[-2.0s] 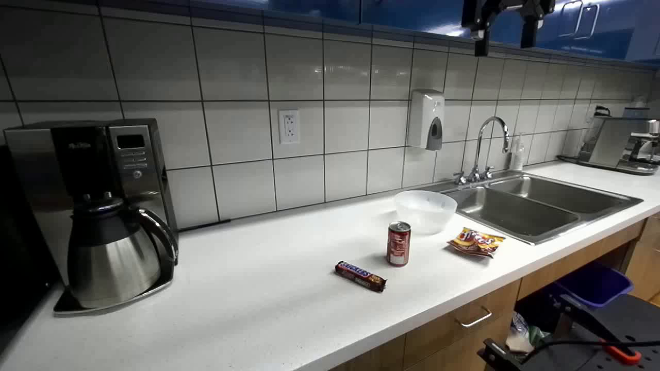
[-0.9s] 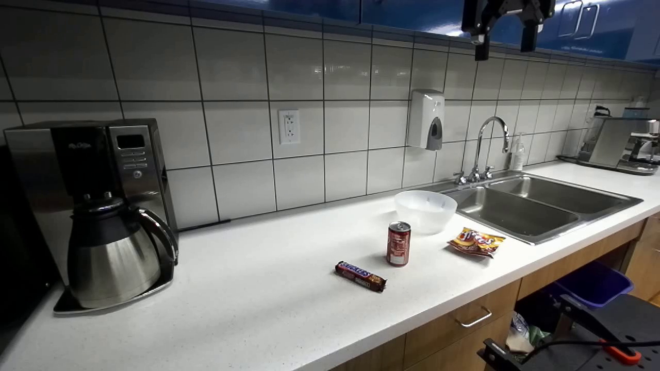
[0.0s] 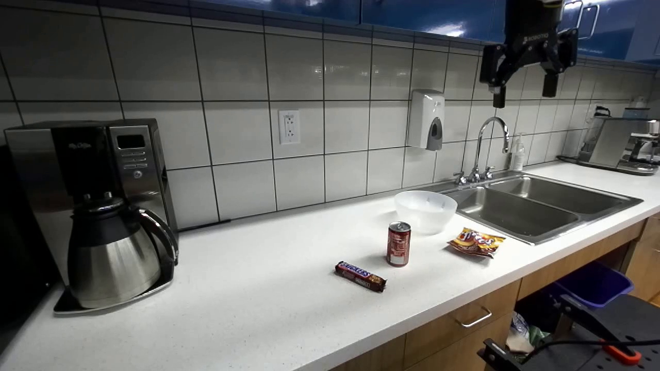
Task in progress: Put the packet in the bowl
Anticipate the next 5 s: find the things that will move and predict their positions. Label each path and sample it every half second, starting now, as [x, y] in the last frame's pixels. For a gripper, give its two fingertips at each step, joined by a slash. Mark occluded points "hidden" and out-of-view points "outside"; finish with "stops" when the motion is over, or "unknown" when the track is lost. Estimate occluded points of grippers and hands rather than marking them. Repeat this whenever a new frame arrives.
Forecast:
gripper: [545, 96]/[501, 107] [560, 116]/[516, 126] [568, 145]/[525, 152] [555, 171]/[515, 175] [540, 194]/[502, 196] [516, 214]/[480, 216] [505, 228]/[470, 230] [500, 233]/[467, 235] [497, 234]/[466, 236] [486, 240]/[473, 241] [479, 240]/[479, 240]

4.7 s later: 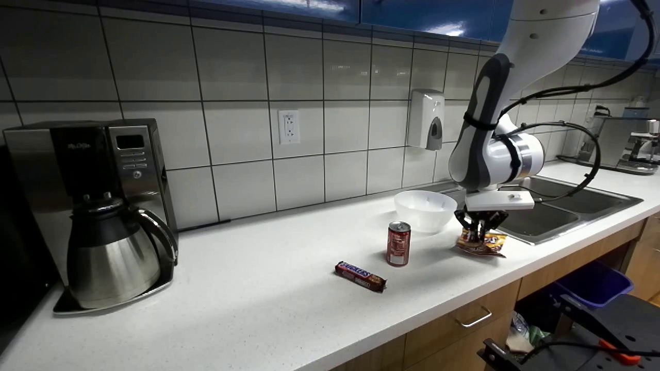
orange and brown snack packet: [481, 243] [481, 231] [482, 220] [472, 209] [462, 198] [450, 191] [430, 201] [409, 210] stops
gripper: [482, 240]/[476, 241] [480, 239]/[479, 239] [480, 218]/[479, 218] [478, 197]/[478, 197] [465, 189]/[465, 189] [449, 188]/[449, 188] [428, 198]/[428, 198] [411, 208]/[408, 208] [419, 202]/[401, 202] [431, 188]/[406, 188] [450, 177]/[423, 177]

